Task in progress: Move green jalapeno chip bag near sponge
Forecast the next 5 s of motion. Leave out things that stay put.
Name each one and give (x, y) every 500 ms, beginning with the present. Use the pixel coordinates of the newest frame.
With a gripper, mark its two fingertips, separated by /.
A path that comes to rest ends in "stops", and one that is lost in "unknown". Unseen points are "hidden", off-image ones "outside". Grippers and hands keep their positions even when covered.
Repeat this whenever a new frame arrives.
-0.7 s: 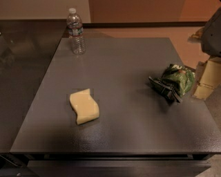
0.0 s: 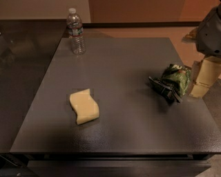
green jalapeno chip bag: (173, 83) (173, 83) (173, 83) (173, 83) (173, 83) (174, 83) (174, 85) (166, 85) (151, 86) (135, 88) (120, 87)
robot gripper: (182, 40)/(188, 99) (177, 41)/(190, 97) (176, 45)/(191, 98) (174, 50)/(190, 101) (171, 57)/(187, 105) (168, 69)/(178, 99) (167, 75)/(172, 90) (160, 72)/(164, 83) (145, 72)/(148, 82) (128, 73)/(131, 83) (114, 72)/(117, 82)

